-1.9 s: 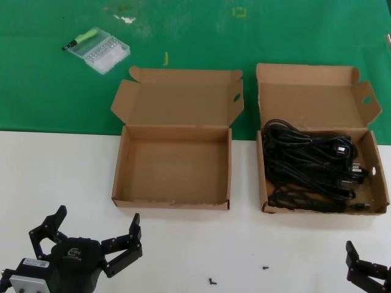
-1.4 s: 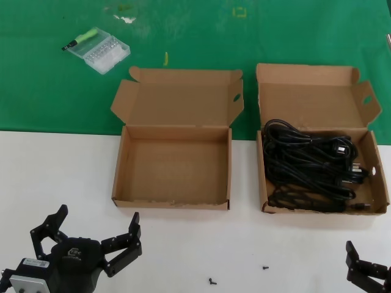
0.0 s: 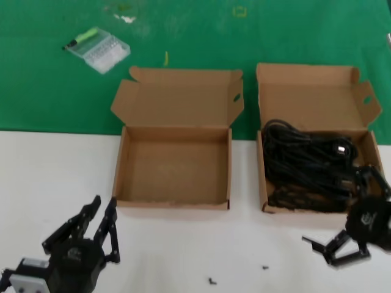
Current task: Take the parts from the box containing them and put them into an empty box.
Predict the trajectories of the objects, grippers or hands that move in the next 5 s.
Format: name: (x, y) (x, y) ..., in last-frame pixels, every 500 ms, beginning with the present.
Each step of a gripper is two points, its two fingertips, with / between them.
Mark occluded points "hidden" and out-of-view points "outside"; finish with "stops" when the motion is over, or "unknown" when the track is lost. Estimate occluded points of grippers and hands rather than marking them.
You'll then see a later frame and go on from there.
bundled black power cord: (310, 140) (310, 140) (310, 140) (310, 140) (310, 140) (310, 140) (311, 136) (305, 117) (260, 98) (206, 116) (178, 145)
right gripper: (303, 238)/(340, 172) (309, 205)/(322, 137) (310, 188)/(312, 120) (304, 175)/(303, 118) (297, 162)/(295, 122) (297, 150)/(297, 127) (298, 137)/(299, 127) (292, 118)/(294, 109) (247, 99)/(248, 90) (195, 117)/(197, 108) (175, 134)/(177, 121)

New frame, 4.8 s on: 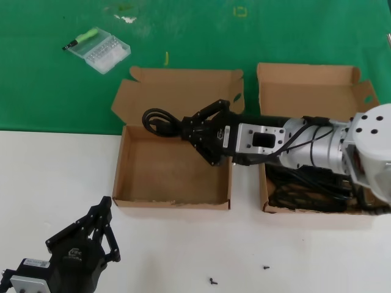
bundled black power cord: (185, 130) (167, 167) stops
left gripper: (105, 197)/(109, 198) (105, 197)/(109, 198) (103, 197)/(111, 198) (94, 196)/(119, 199) (80, 199)/(129, 204) (68, 204)/(136, 211) (64, 207)/(137, 214) stops
right gripper: (177, 131)/(178, 123) (173, 140)/(176, 117) (191, 127)/(205, 81) (203, 145)/(231, 89) (225, 165)/(273, 118) (256, 186)/(318, 151) (295, 213)/(358, 185) (333, 234)/(390, 214) (343, 240)/(390, 225) stops

